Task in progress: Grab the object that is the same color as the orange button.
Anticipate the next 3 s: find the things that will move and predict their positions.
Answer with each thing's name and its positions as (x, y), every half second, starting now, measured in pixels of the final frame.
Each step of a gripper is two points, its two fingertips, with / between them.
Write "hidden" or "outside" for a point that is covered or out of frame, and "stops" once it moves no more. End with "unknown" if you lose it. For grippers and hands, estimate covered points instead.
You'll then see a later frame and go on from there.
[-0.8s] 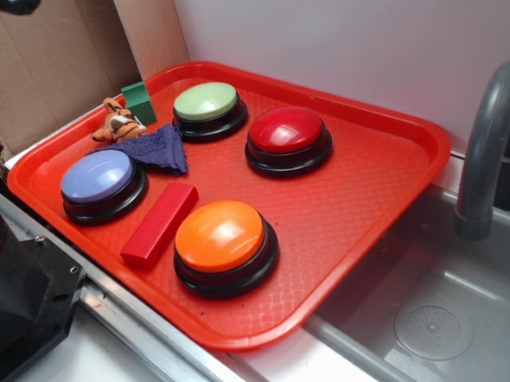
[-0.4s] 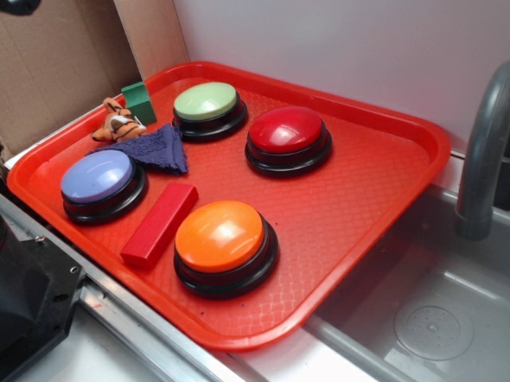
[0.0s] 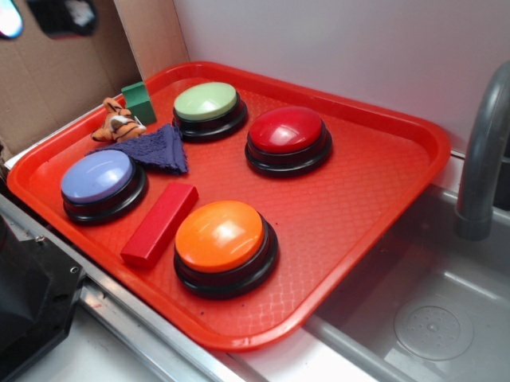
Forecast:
orange plush tiger: (118, 123) (118, 123) (118, 123) (121, 123) (116, 123) (107, 106) (114, 70)
green block: (139, 103) (139, 103) (139, 103) (139, 103) (135, 98) stops
robot's right gripper: (21, 44)/(78, 42) (66, 92)/(130, 75) (95, 127)/(145, 107) (101, 140)/(147, 117) (105, 147)/(143, 125) (98, 132)/(128, 117) (113, 85)/(148, 81)

